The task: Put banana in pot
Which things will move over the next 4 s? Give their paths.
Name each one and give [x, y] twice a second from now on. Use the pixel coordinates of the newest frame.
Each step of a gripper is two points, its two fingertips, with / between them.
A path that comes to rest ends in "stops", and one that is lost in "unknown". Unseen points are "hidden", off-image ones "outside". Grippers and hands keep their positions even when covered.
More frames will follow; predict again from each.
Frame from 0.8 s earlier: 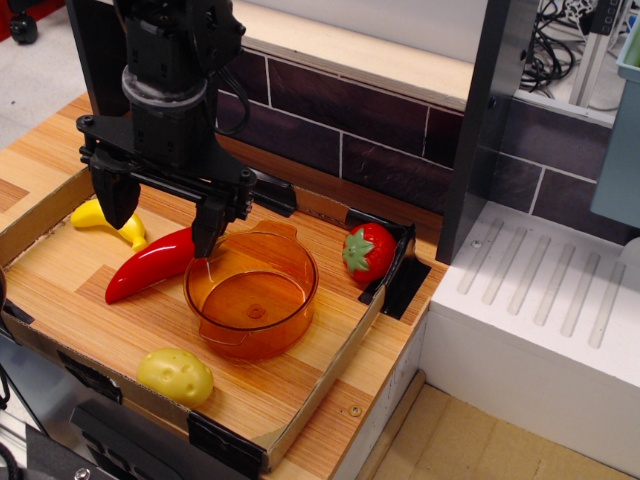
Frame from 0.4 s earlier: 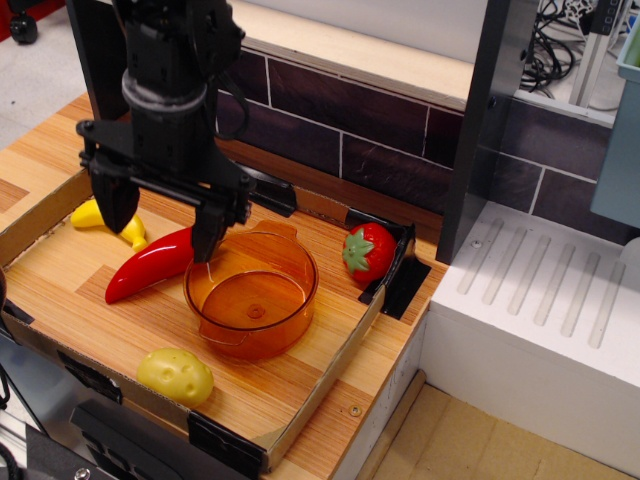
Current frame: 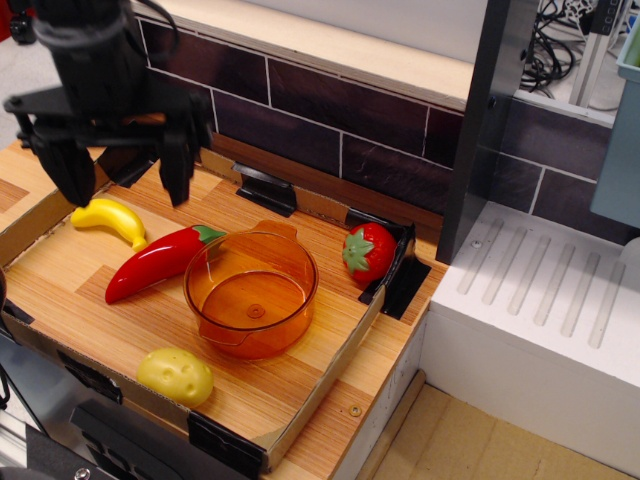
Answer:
yellow toy banana: [112, 218] [112, 218] [112, 218] [112, 218] [112, 218] [111, 219] [117, 194] [163, 200] [231, 254]
black robot gripper: [81, 207]/[178, 206] [74, 190]/[156, 160] [70, 224]/[131, 183] [77, 236]/[129, 193] [91, 246]/[136, 210] [104, 244]/[134, 221] [115, 218]/[144, 198] [162, 224]/[194, 204] [221, 256]/[261, 235]

